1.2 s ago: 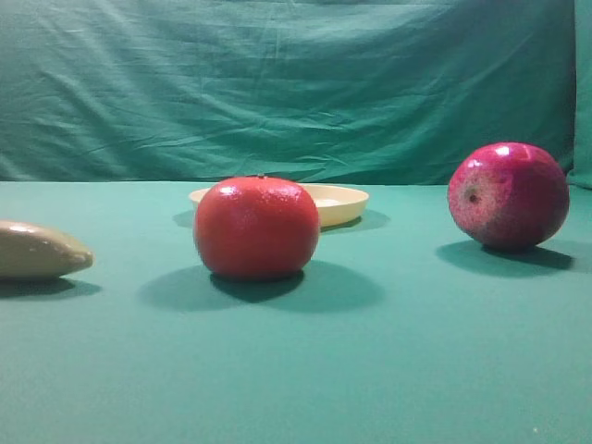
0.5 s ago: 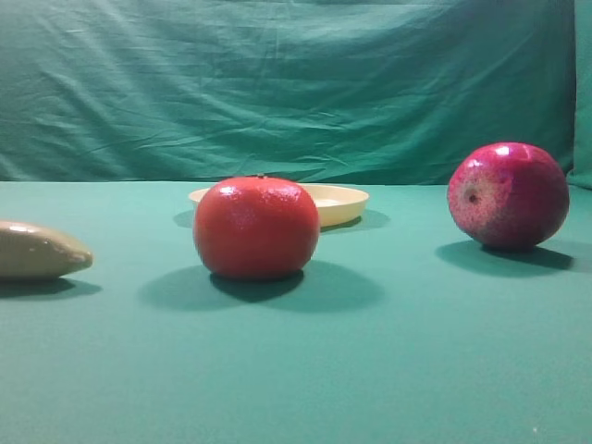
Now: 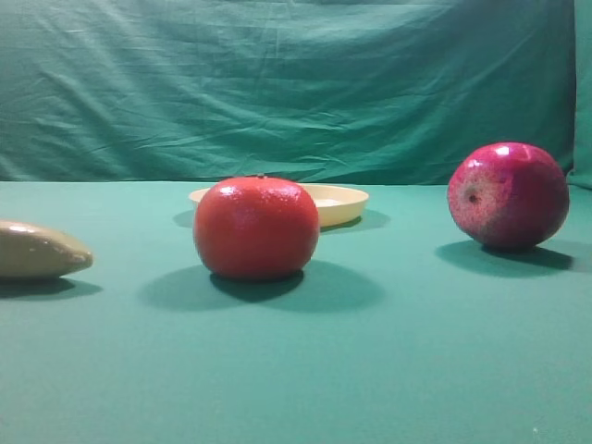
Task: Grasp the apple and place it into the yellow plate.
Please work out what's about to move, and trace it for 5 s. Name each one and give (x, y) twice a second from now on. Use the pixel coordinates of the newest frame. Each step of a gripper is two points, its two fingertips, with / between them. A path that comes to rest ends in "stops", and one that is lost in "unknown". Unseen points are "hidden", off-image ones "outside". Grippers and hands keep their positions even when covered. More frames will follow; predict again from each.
pinkish-red apple: (508, 195) (508, 195) (508, 195) (508, 195) (508, 195) (508, 195) (508, 195) (479, 140) (397, 92) (301, 128) (303, 169)
black robot gripper: outside outside outside outside outside outside (466, 130)/(542, 133) (438, 138)/(519, 128) (362, 89)/(430, 81) (266, 124)/(328, 111) (253, 130)/(320, 122)

